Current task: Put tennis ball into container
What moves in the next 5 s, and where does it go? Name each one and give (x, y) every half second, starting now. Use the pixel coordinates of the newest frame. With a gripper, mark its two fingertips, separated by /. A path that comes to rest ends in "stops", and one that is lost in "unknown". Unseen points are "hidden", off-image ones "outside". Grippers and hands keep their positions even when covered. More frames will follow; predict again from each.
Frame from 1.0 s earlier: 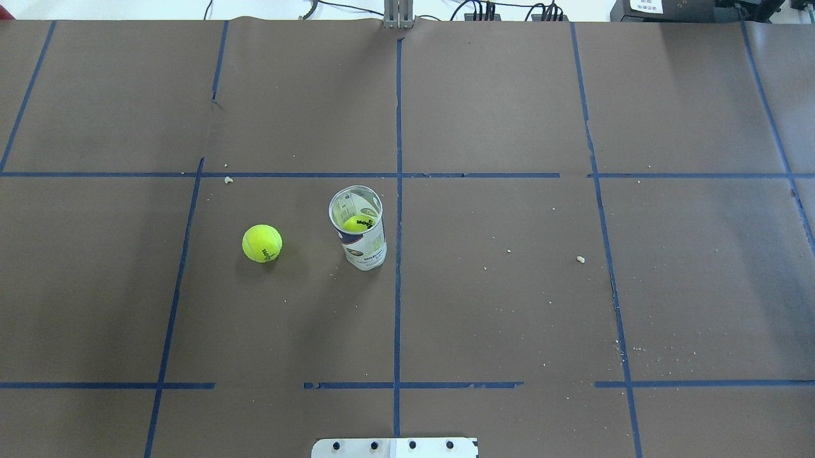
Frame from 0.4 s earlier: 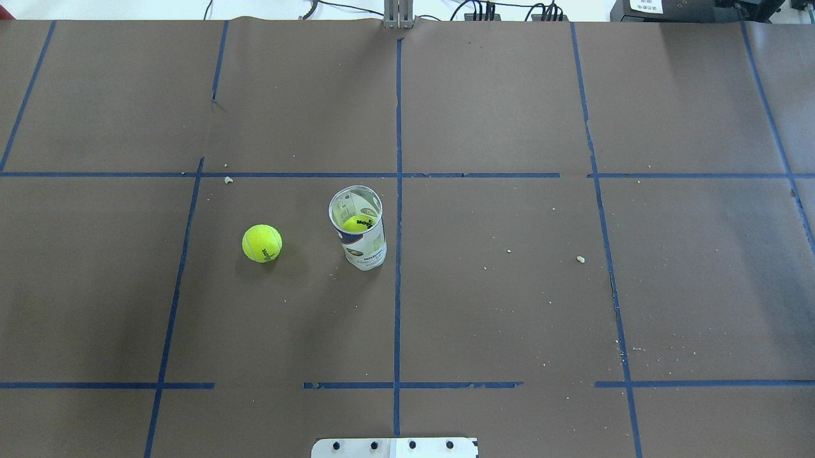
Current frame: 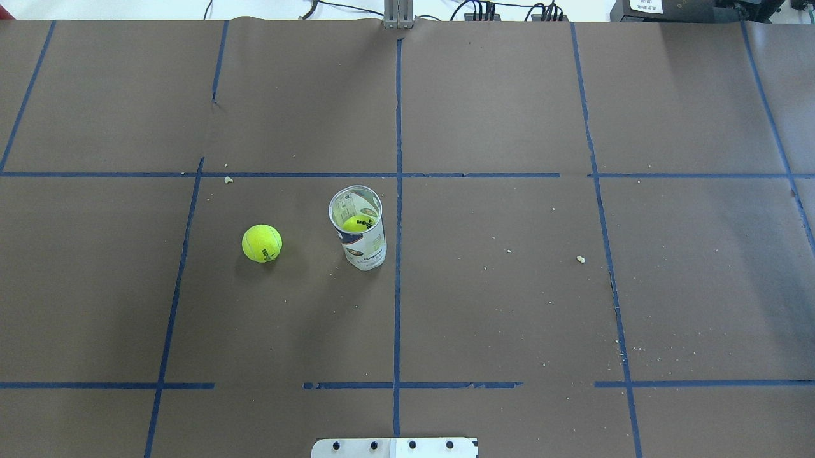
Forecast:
yellow tennis ball: (262, 243) (262, 243) (262, 243) (262, 243) (262, 243) (262, 243) (262, 243) (262, 243) (262, 243) (259, 234) (232, 192)
robot's left gripper: outside outside/(37, 133) (133, 172)/(192, 169) (192, 184)/(246, 184) (221, 214)/(271, 216) (229, 230)/(277, 233) (233, 237)/(280, 240) (234, 238)/(281, 241) (239, 244)/(283, 247) (249, 242)/(281, 244) (216, 197)/(254, 199)

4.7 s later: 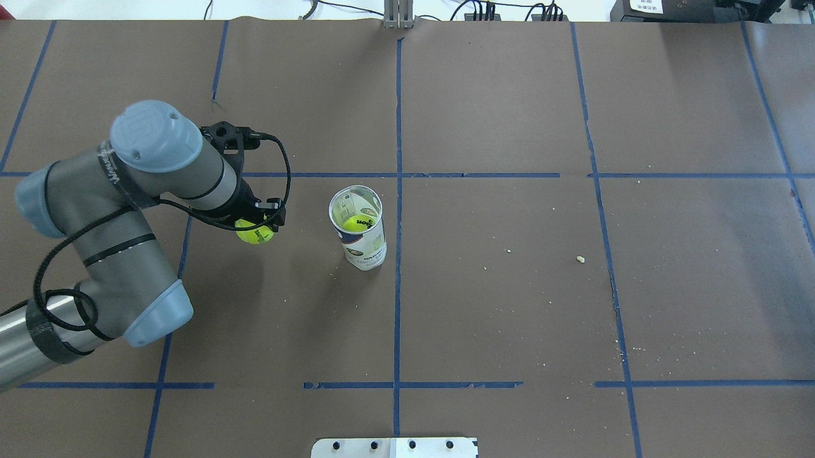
yellow tennis ball: (256, 224) (214, 168) (268, 164) (303, 173) (324, 184) (345, 196) (352, 206) (357, 215) stops
robot's left gripper: (241, 227)/(275, 229) (195, 169)/(237, 171) (239, 161)/(285, 158) (307, 189)/(350, 184) (323, 198)/(365, 193) (328, 204)/(370, 200) (318, 203)/(380, 197) (297, 200)/(360, 197) (144, 94)/(204, 104) outside outside

